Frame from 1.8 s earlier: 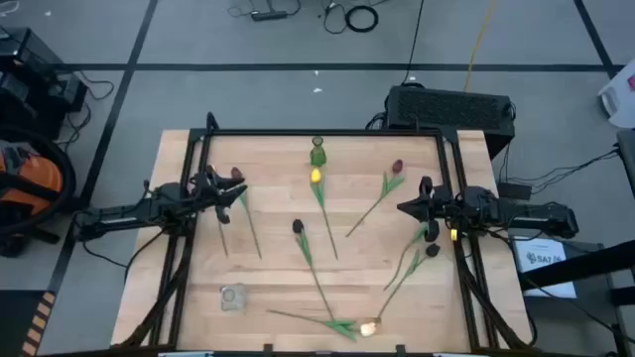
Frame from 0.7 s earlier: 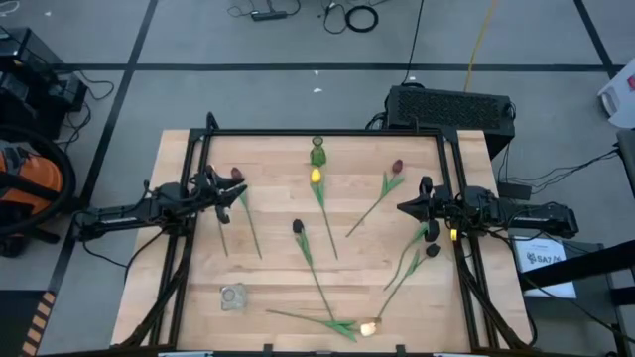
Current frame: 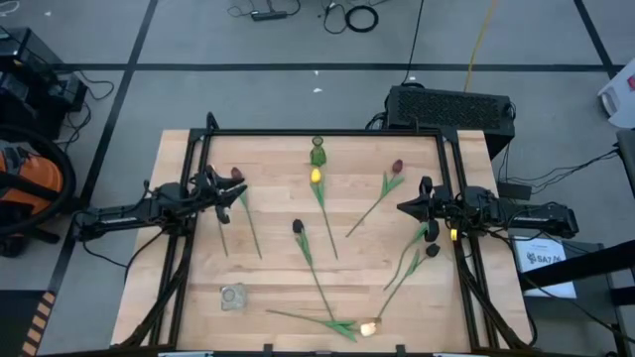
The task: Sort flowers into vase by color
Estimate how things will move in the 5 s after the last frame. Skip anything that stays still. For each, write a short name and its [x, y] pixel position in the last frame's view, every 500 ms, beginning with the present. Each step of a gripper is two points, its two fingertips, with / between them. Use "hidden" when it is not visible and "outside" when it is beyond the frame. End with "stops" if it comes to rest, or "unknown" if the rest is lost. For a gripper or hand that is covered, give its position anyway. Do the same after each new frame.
robot's right gripper: [396, 207]/[396, 207] [397, 200]/[397, 200] [394, 182]/[394, 182] [348, 173]/[348, 173] [324, 170]/[324, 170] [324, 178]/[324, 178] [325, 187]/[325, 187] [318, 194]/[326, 190] [317, 199]/[326, 194] [320, 205]/[326, 202] [317, 205]/[317, 205]

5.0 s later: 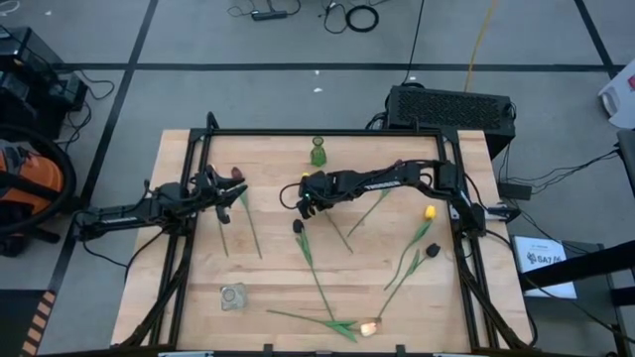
yellow tulip: [323, 206] [311, 178] [321, 151] [332, 124] [330, 112] [324, 103] [319, 97] [318, 104] [316, 111] stops
robot's right gripper: [317, 205]/[317, 205] [306, 173]/[306, 172] [338, 155]/[338, 155] [334, 125]/[334, 125] [321, 92]/[321, 92] [319, 95]/[319, 95] [315, 101]/[315, 101] [311, 112]/[311, 111] [312, 118]/[314, 115] [332, 115]/[335, 110] [356, 142]/[358, 141]

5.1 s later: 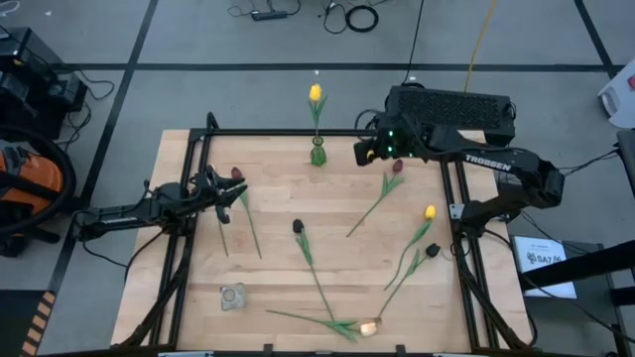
robot's left gripper: [245, 181]/[247, 187] [245, 181]/[247, 187] [247, 186]/[247, 190] [243, 178]/[243, 181] [235, 166]/[236, 167] [233, 175]/[239, 176] [240, 198]/[247, 198] [244, 208]/[251, 207] [243, 208]/[245, 207] [249, 185]/[250, 185] [257, 159]/[257, 159]
robot's right gripper: [360, 149]/[362, 149] [371, 178]/[374, 178] [371, 184]/[373, 183] [373, 173]/[375, 172] [373, 172]/[375, 171] [373, 172]/[375, 171] [372, 177]/[374, 176] stops

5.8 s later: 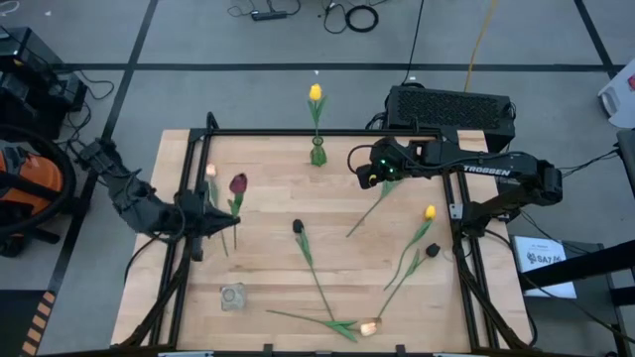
dark red tulip: [236, 202] [225, 234] [227, 254] [226, 266] [226, 267] [222, 273] [233, 270] [239, 273] [231, 268] stops
robot's left gripper: [240, 221]/[240, 221] [230, 250]/[229, 250] [234, 270]/[234, 270] [232, 281]/[232, 281] [229, 278]/[229, 278] [230, 283]/[230, 284] [236, 284]/[236, 287] [237, 286]/[236, 300] [228, 292]/[225, 306] [217, 271]/[214, 282] [212, 223]/[215, 231]
robot's right gripper: [371, 172]/[373, 171] [366, 183]/[368, 182] [363, 194]/[365, 194] [363, 198]/[365, 197] [363, 197]/[365, 196] [363, 197]/[365, 196] [363, 197]/[365, 196] [359, 196]/[361, 195] [358, 195]/[360, 194] [354, 194]/[356, 193] [348, 191]/[350, 190]

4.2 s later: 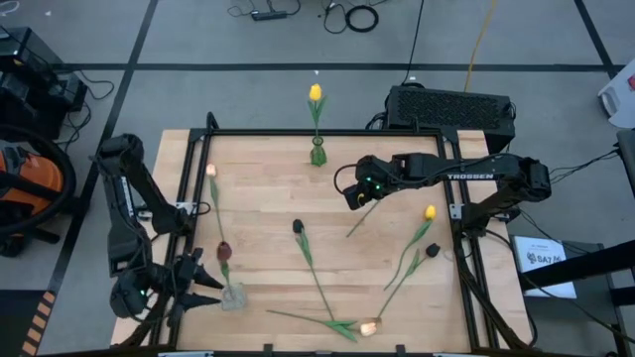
dark red tulip: [382, 194] [382, 194] [382, 194] [382, 194] [382, 194] [382, 194] [382, 194] [382, 193] [383, 180] [375, 171] [356, 189]
robot's left gripper: [224, 288]/[220, 301] [213, 252]/[213, 262] [212, 221]/[215, 230] [208, 226]/[212, 234] [208, 226]/[212, 234] [218, 224]/[220, 232] [221, 221]/[223, 229] [221, 221]/[223, 229] [221, 220]/[223, 228] [219, 204]/[222, 213] [215, 186]/[218, 196]
robot's right gripper: [356, 195]/[358, 194] [353, 193]/[355, 192] [345, 190]/[348, 189] [348, 185]/[350, 184] [378, 181]/[382, 181] [381, 180]/[391, 182] [385, 184]/[396, 184] [384, 189]/[391, 189] [383, 173]/[384, 173] [378, 142]/[378, 142] [362, 172]/[362, 172]

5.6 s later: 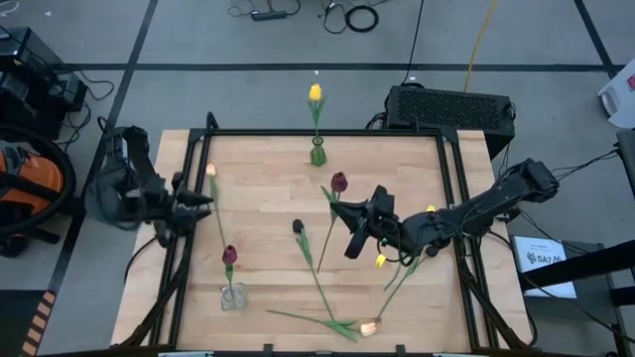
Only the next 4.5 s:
dark red tulip: [332, 210] [329, 210] [324, 211] [285, 208] [246, 205] [237, 203] [236, 201] [223, 191] [211, 183] [197, 178]
robot's left gripper: [214, 201]/[212, 213] [218, 186]/[218, 199] [235, 201]/[231, 215] [244, 206]/[241, 220] [242, 206]/[238, 221] [255, 199]/[254, 214] [257, 206]/[256, 210] [249, 202]/[249, 203] [226, 189]/[226, 190] [216, 192]/[215, 193]
robot's right gripper: [332, 204]/[332, 204] [328, 205]/[328, 205] [321, 207]/[321, 207] [261, 207]/[261, 207] [237, 202]/[237, 202] [235, 200]/[235, 200] [235, 198]/[235, 198] [238, 193]/[239, 186] [287, 209]/[289, 195] [324, 217]/[331, 205]

